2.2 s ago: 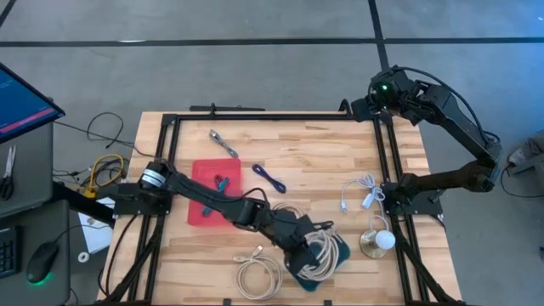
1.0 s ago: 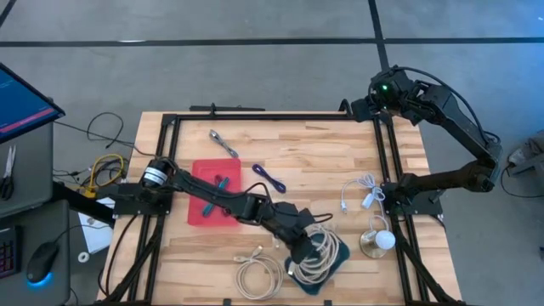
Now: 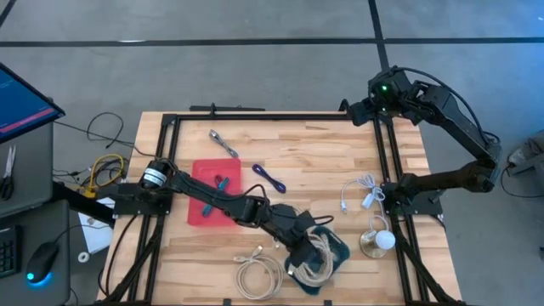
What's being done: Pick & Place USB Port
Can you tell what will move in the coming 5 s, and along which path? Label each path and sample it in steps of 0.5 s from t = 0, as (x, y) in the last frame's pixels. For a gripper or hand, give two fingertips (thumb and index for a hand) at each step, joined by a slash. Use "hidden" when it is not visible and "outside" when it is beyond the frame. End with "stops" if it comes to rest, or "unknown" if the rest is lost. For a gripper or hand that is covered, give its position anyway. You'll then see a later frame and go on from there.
robot's left gripper: (320, 258)/(322, 265) (325, 242)/(327, 247) (321, 210)/(321, 210) (278, 177)/(278, 178) (245, 163)/(245, 163) (212, 144)/(212, 144) (204, 136)/(204, 137) (203, 109)/(204, 109) (209, 106)/(209, 106) (218, 111)/(218, 111) (212, 125)/(212, 125)
robot's right gripper: (361, 103)/(366, 100) (362, 105)/(367, 102) (355, 120)/(358, 116) (356, 138)/(358, 133) (352, 158)/(352, 152) (342, 166)/(342, 160) (324, 161)/(324, 155) (325, 149)/(325, 144) (332, 148)/(334, 143) (335, 150)/(336, 145) (337, 150)/(338, 145)

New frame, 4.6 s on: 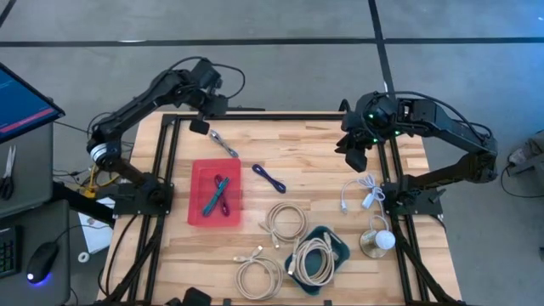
robot's left gripper: (218, 113)/(218, 113) (214, 128)/(214, 128) (211, 126)/(211, 126) (187, 129)/(187, 129) (193, 130)/(193, 131) (201, 129)/(199, 136) (207, 137)/(205, 145) (205, 138)/(203, 144) (207, 135)/(207, 135) (222, 133)/(221, 133) (227, 130)/(227, 131)
robot's right gripper: (335, 150)/(336, 145) (337, 150)/(338, 145) (337, 148)/(338, 143) (337, 148)/(338, 143) (337, 145)/(339, 140) (337, 145)/(339, 140) (333, 142)/(336, 137) (332, 141)/(335, 137) (332, 141)/(335, 137) (334, 135)/(337, 130) (334, 134)/(337, 130)

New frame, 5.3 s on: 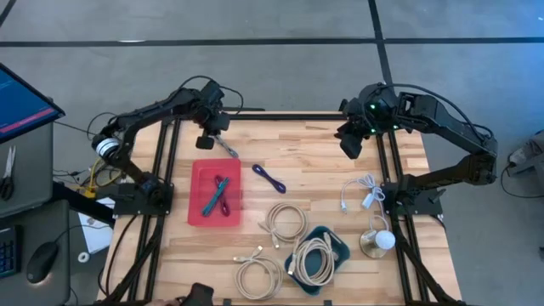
bundled grey cable: (224, 144) (224, 144) (224, 144) (224, 144) (224, 144) (223, 143) (223, 143) (221, 143) (219, 145) (218, 139) (216, 125)
hand on the left: (173, 304)/(179, 301) (170, 303)/(178, 294) (182, 296)/(194, 284) (180, 300)/(193, 288) (177, 303)/(189, 292) (175, 303)/(186, 292) (183, 300)/(196, 288) (180, 301)/(191, 289) (178, 304)/(188, 296) (173, 304)/(182, 297) (168, 304)/(178, 294)
robot's left gripper: (220, 134)/(220, 134) (218, 136)/(218, 136) (226, 126)/(226, 126) (224, 130)/(223, 134) (220, 136)/(218, 145) (216, 137)/(214, 144) (228, 132)/(227, 139) (222, 134)/(220, 141) (219, 144)/(217, 151) (216, 147)/(216, 148) (214, 127)/(214, 127)

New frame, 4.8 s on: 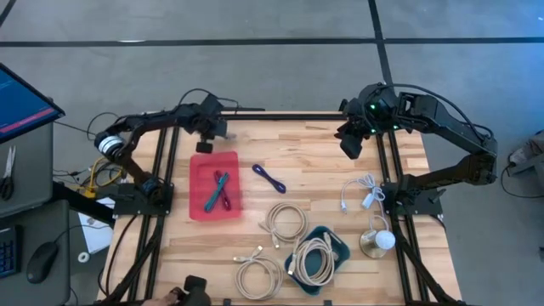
bundled grey cable: (218, 133) (214, 116) (218, 110) (218, 128) (214, 168) (211, 194) (214, 193) (218, 193) stops
robot's left gripper: (214, 134)/(214, 134) (211, 117)/(211, 118) (213, 113)/(214, 114) (219, 138)/(220, 138) (217, 172)/(218, 173) (207, 188)/(208, 188) (211, 190)/(215, 191) (214, 198)/(218, 199) (232, 176)/(234, 177) (232, 144)/(232, 144) (229, 133)/(229, 134)

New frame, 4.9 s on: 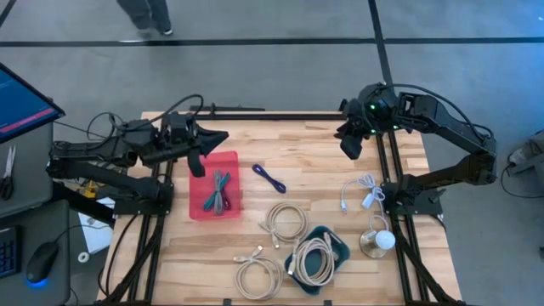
coiled beige USB cable: (286, 223) (286, 223) (286, 223) (286, 223) (286, 223) (287, 222) (288, 220) (288, 204) (294, 202) (306, 230) (321, 249)
robot's left gripper: (229, 134)/(229, 135) (224, 130)/(224, 131) (202, 131)/(202, 134) (204, 146)/(203, 149) stops
robot's right gripper: (335, 135)/(337, 130) (327, 148)/(329, 143) (306, 169)/(312, 159) (295, 200)/(302, 190) (290, 211)/(298, 201) (293, 214)/(298, 205) (296, 207)/(297, 206) (295, 186)/(296, 185) (313, 186)/(314, 185) (326, 218)/(327, 217) (342, 243)/(343, 242)

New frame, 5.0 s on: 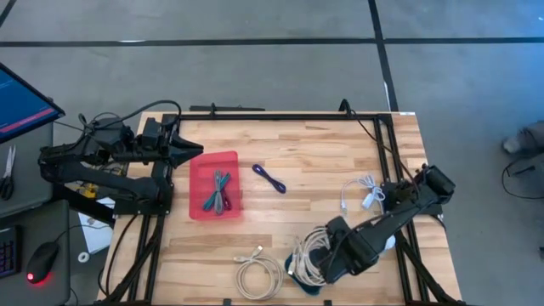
robot's right gripper: (342, 243)/(343, 242) (338, 247)/(339, 246) (340, 261)/(349, 254) (321, 234)/(328, 228) (294, 211)/(299, 205) (276, 179)/(284, 172) (277, 188)/(285, 179) (270, 185)/(278, 177) (269, 186)/(276, 178) (269, 188)/(276, 180) (273, 187)/(275, 185)

